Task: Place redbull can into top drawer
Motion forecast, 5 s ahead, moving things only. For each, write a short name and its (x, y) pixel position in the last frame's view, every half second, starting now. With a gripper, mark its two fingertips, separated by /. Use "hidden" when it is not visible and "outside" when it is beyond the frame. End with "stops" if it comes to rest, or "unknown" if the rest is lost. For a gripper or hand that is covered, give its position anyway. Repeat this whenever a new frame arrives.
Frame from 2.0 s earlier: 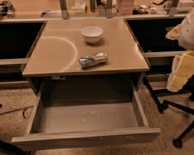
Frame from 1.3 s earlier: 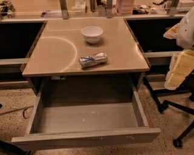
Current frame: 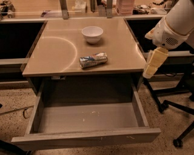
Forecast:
robot gripper with yellow fingers: (146, 76)/(145, 37) (138, 71)/(139, 34) (130, 68)/(130, 33) (121, 66)/(120, 33) (112, 64)/(109, 34) (110, 65)/(105, 36) (108, 66)/(102, 39) (106, 66)/(100, 41) (104, 66)/(99, 44) (102, 62)/(99, 51) (101, 61)/(99, 53)

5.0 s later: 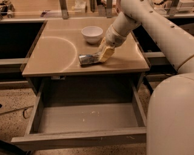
silver and blue redbull can: (92, 58) (92, 60) (92, 64) (92, 70) (92, 77) (94, 86) (98, 97) (98, 99) (99, 104) (99, 107) (99, 107)
robot gripper with yellow fingers: (101, 61)/(99, 53) (101, 62)/(99, 53) (101, 68)/(99, 58) (101, 75)/(100, 64) (102, 81)/(100, 71) (103, 92)/(102, 81) (106, 103)/(105, 92) (105, 105)/(106, 94) (105, 110)/(107, 99) (104, 114)/(108, 103) (104, 114)/(108, 104)

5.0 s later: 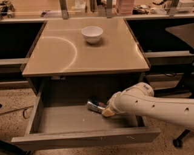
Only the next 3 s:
robot gripper with yellow fingers: (104, 114)/(108, 104) (104, 114)/(108, 103) (104, 112)/(109, 100) (103, 119)/(115, 91) (103, 121)/(118, 89) (108, 117)/(125, 82) (111, 108)/(134, 70)

